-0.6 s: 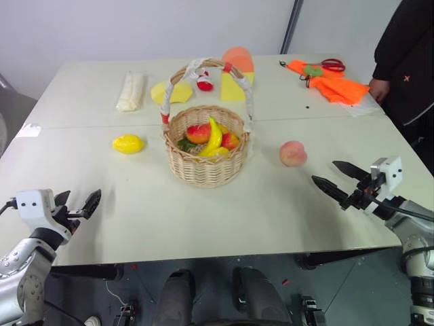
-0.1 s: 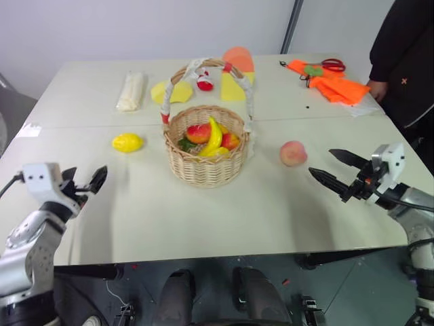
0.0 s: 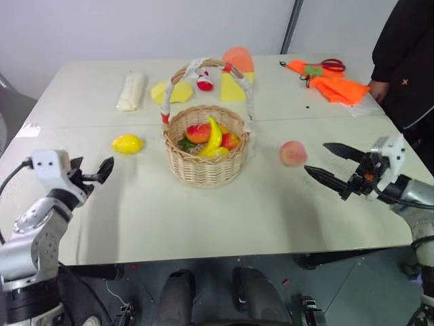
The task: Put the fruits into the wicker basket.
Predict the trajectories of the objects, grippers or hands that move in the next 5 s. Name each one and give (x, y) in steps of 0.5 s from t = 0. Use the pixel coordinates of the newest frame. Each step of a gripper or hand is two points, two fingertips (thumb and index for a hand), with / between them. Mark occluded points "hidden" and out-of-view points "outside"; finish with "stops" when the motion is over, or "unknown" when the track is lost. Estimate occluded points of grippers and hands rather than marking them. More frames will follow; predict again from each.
yellow lemon: (128, 143) (129, 143) (131, 142) (132, 139) (132, 138) (133, 137) (130, 137) (142, 135) (204, 128) (198, 142) (186, 146)
pink peach: (293, 153) (293, 153) (293, 153) (293, 153) (293, 153) (293, 153) (293, 153) (293, 153) (293, 153) (293, 153) (281, 149)
left gripper: (83, 157)/(113, 157) (96, 150)/(120, 156) (110, 142)/(127, 154) (118, 135)/(131, 149) (120, 132)/(137, 145) (122, 128)/(142, 142) (126, 133)/(146, 146) (136, 128)/(156, 141) (198, 114)/(220, 133) (205, 127)/(224, 152) (192, 148)/(210, 175)
right gripper: (304, 166)/(323, 144) (279, 176)/(295, 148) (255, 187)/(267, 151) (238, 195)/(248, 153) (235, 191)/(245, 149) (232, 187)/(241, 145) (230, 188)/(240, 145) (231, 185)/(243, 145) (240, 166)/(257, 138) (263, 153)/(285, 135) (266, 153)/(286, 136)
human hand: (370, 96)/(375, 104) (380, 100)/(384, 107) (389, 104)/(393, 111) (391, 105)/(395, 112) (387, 106)/(391, 113) (383, 107)/(387, 115) (383, 107)/(387, 115) (383, 107)/(386, 115) (386, 110)/(390, 118) (381, 106)/(384, 114) (380, 105)/(383, 113)

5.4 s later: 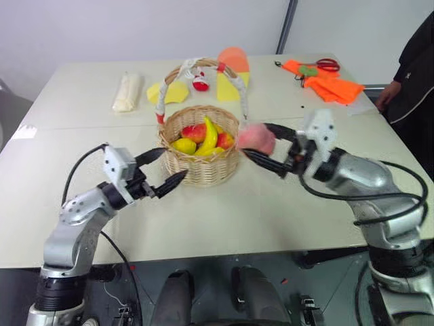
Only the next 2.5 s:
yellow lemon: (186, 146) (186, 146) (186, 146) (203, 139) (279, 110) (297, 115)
pink peach: (256, 140) (206, 131) (196, 143) (215, 135) (287, 106) (311, 104)
wicker basket: (206, 137) (206, 137) (206, 137) (225, 130) (303, 104) (319, 110)
left gripper: (167, 148)/(188, 170) (158, 148)/(180, 169) (162, 145)/(184, 167) (166, 143)/(188, 167) (168, 143)/(190, 164) (170, 143)/(192, 162)
right gripper: (241, 149)/(261, 123) (201, 135)/(224, 113) (231, 134)/(252, 113) (255, 118)/(267, 111) (337, 110)/(346, 97) (353, 104)/(377, 103)

